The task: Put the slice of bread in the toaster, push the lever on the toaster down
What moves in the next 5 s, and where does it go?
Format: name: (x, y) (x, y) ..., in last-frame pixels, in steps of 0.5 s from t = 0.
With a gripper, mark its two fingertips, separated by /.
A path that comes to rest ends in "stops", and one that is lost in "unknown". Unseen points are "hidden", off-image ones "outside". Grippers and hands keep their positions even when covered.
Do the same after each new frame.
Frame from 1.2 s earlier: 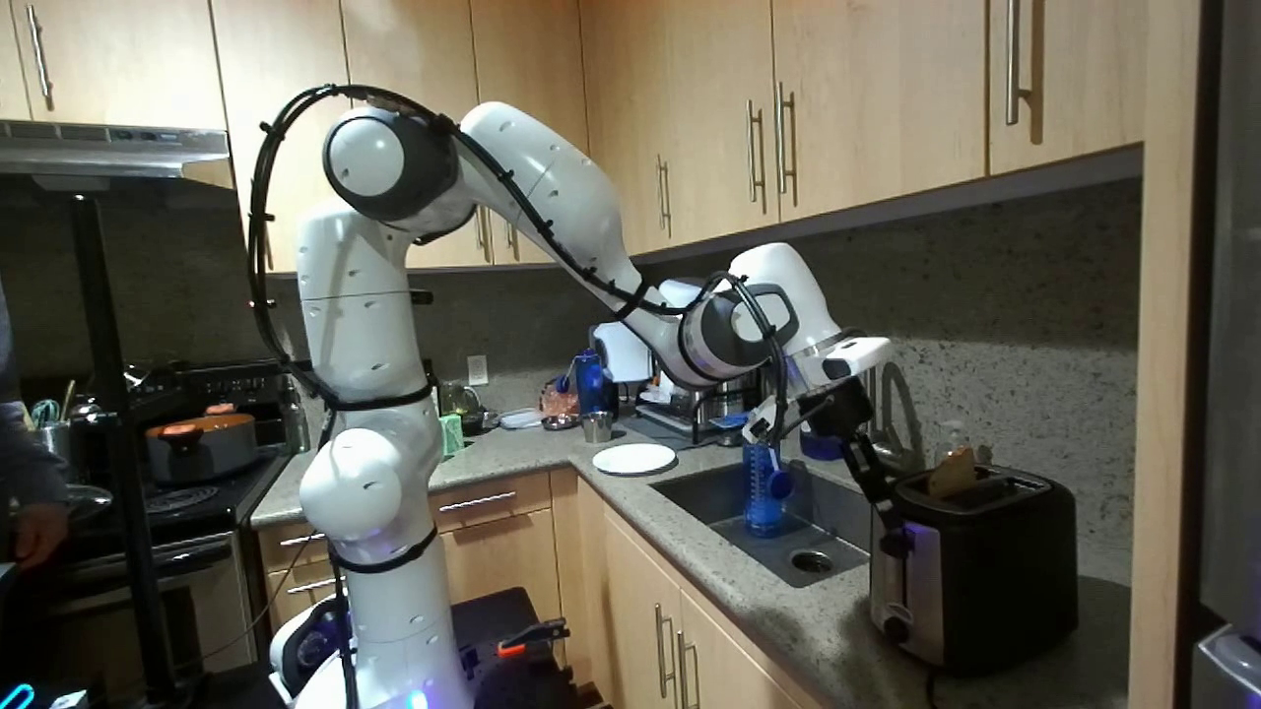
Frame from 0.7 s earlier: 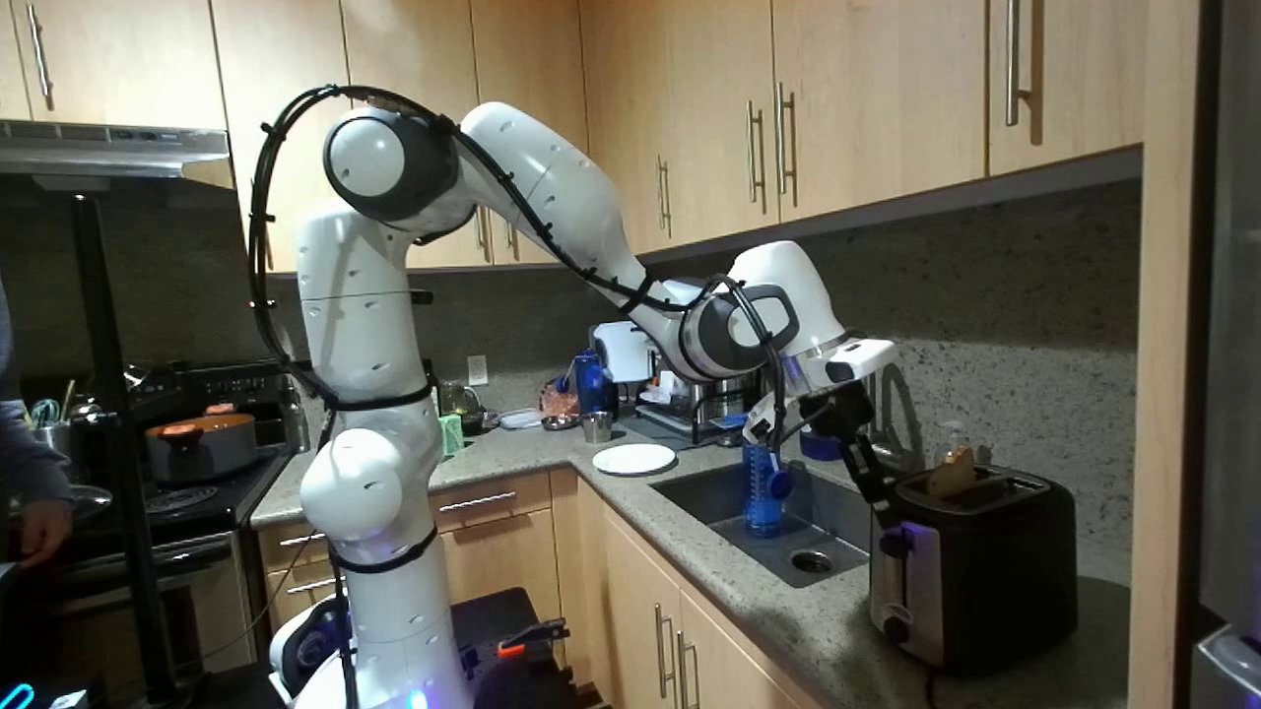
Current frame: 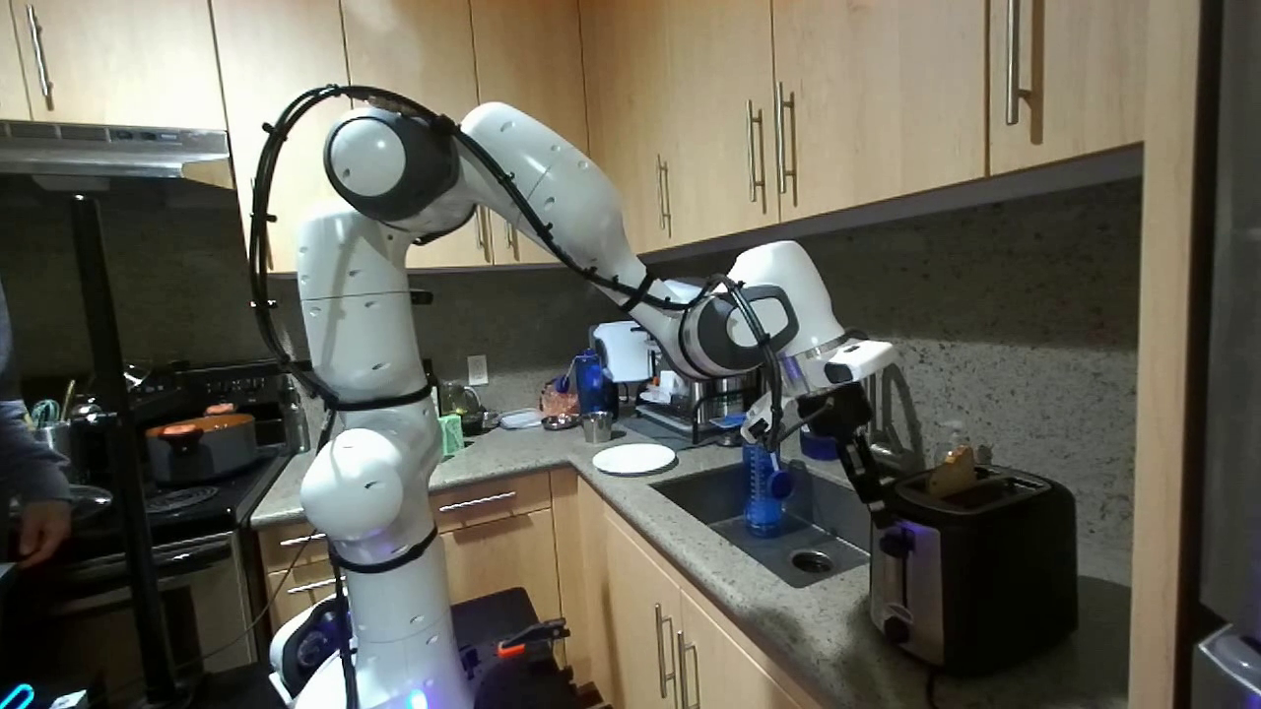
slice of bread: (954, 488) (954, 488) (954, 488) (954, 488) (955, 517) hidden hidden hidden hidden hidden hidden
black toaster lever: (895, 544) (895, 544) (895, 544) (895, 545) (893, 579) (893, 594) stops
gripper: (887, 525)/(887, 525) (883, 528)/(883, 528) (883, 531)/(883, 530) (891, 530)/(891, 530) (882, 574)/(882, 573) (884, 597)/(884, 597) (884, 598)/(884, 594) (884, 599)/(881, 573) (864, 563)/(857, 532) (807, 532)/(797, 510) (789, 515)/(776, 496)

